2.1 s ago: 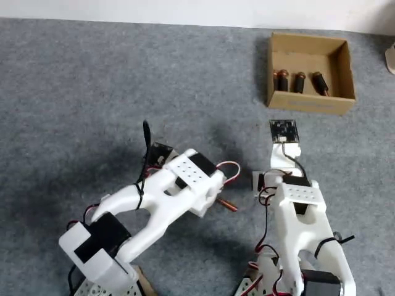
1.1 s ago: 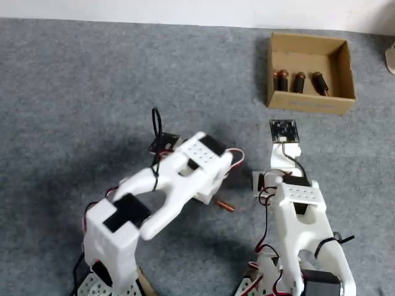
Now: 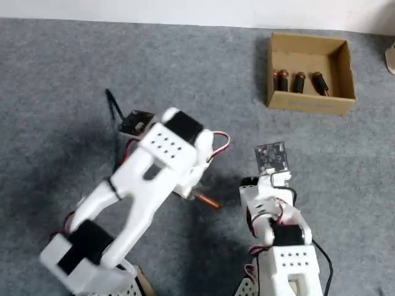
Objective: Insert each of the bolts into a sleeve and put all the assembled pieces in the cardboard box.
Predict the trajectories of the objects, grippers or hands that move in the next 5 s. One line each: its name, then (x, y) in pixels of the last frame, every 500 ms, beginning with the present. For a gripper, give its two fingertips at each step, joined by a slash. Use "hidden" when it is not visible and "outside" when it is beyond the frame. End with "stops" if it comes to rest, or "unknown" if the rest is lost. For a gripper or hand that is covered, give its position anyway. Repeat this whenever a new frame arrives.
copper bolt: (198, 195) (188, 167) (179, 140) (172, 114) (179, 92) (187, 101) (202, 116) (208, 120) (204, 116) (201, 114) (201, 120)
black sleeve: (254, 184) (248, 174) (242, 163) (235, 155) (223, 153) (217, 152) stops
left gripper: (182, 191)/(188, 184) (173, 161)/(180, 154) (164, 130)/(171, 124) (158, 101)/(166, 96) (167, 81)/(177, 76) (175, 89)/(186, 84) (191, 105)/(203, 100) (197, 109)/(209, 104) (193, 104)/(205, 99) (189, 101)/(201, 97) (190, 107)/(202, 102)
right gripper: (248, 180)/(259, 179) (241, 169)/(253, 167) (235, 158)/(247, 156) (227, 149)/(240, 146) (216, 149)/(228, 144) (209, 148)/(222, 143) stops

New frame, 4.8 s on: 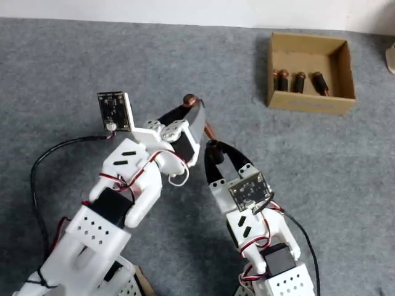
copper bolt: (201, 117) (201, 123) (180, 141) (158, 159) (140, 174) (139, 178) stops
left gripper: (189, 104)/(201, 99) (191, 111)/(202, 107) (169, 130)/(179, 126) (147, 150)/(156, 145) (129, 166)/(137, 161) (127, 171)/(136, 165) stops
right gripper: (207, 148)/(220, 143) (207, 147)/(219, 143) (220, 154)/(234, 151) (232, 161)/(249, 160) (241, 165)/(260, 164) (239, 157)/(259, 154) (233, 150)/(254, 146) (225, 146)/(246, 141) (219, 148)/(240, 143) (216, 151)/(235, 147) (217, 152)/(231, 149)

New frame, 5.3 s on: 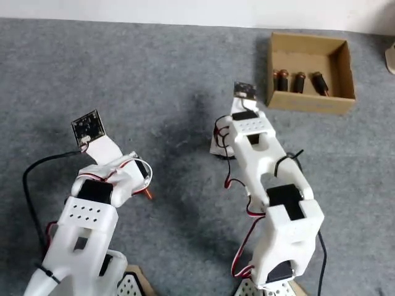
copper bolt: (138, 181) (138, 181) (139, 174) (149, 149) (172, 126) (195, 126) (208, 122) (205, 116) (206, 123) (212, 138) (218, 153)
left gripper: (126, 174)/(135, 168) (126, 174)/(135, 168) (126, 166)/(135, 161) (136, 139)/(146, 134) (159, 115)/(169, 110) (184, 113)/(195, 109) (198, 109)/(210, 104) (196, 103)/(208, 98) (197, 109)/(209, 106) (202, 122)/(222, 124) (206, 135)/(234, 141)
right gripper: (217, 152)/(228, 150) (221, 151)/(232, 148) (220, 156)/(232, 153) (217, 157)/(230, 153) (209, 153)/(223, 148) stops

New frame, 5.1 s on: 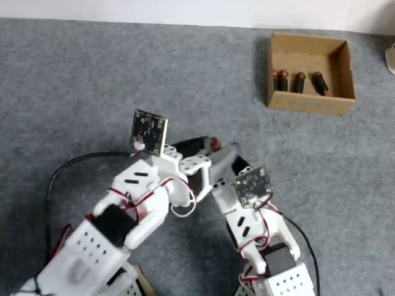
copper bolt: (219, 156) (222, 154) (244, 160) (271, 124) (284, 95) (287, 73) hidden hidden hidden hidden (307, 86)
black sleeve: (218, 154) (221, 154) (244, 160) (271, 123) (283, 94) (287, 71) hidden hidden hidden hidden hidden
assembled bolt and sleeve: (321, 84) (321, 84) (321, 84) (321, 84) hidden hidden hidden hidden hidden hidden (336, 85)
left gripper: (207, 138)/(237, 144) (167, 123)/(213, 126) (152, 153)/(189, 149) (154, 152)/(190, 150) (154, 153)/(190, 152) (154, 155)/(190, 153) (155, 157)/(189, 155) (155, 158)/(189, 156) (154, 158)/(184, 157) (152, 159)/(171, 159) (150, 160)/(158, 162)
right gripper: (210, 154)/(224, 149) (214, 152)/(227, 147) (236, 158)/(249, 155) (265, 123)/(277, 120) (278, 95)/(290, 93) (282, 72)/(293, 71) (291, 68)/(301, 68) (299, 77)/(311, 78) (299, 90)/(315, 91) (297, 109)/(315, 111) (296, 129)/(315, 131)

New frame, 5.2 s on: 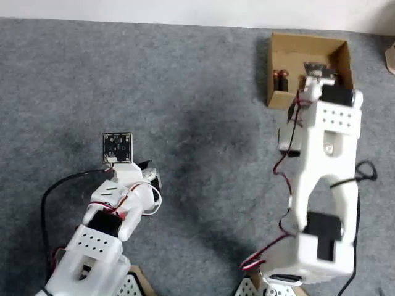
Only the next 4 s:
left gripper: (149, 161)/(152, 163) (143, 158)/(147, 161) (127, 154)/(133, 158) (111, 161)/(114, 166) (112, 177)/(116, 180) (113, 192)/(118, 195) (114, 208)/(120, 209) stops
right gripper: (295, 136)/(315, 139) (289, 162)/(304, 164) (285, 182)/(296, 183) (283, 195)/(293, 196) (282, 203)/(290, 204) (281, 211)/(288, 212) (280, 219)/(286, 220) stops

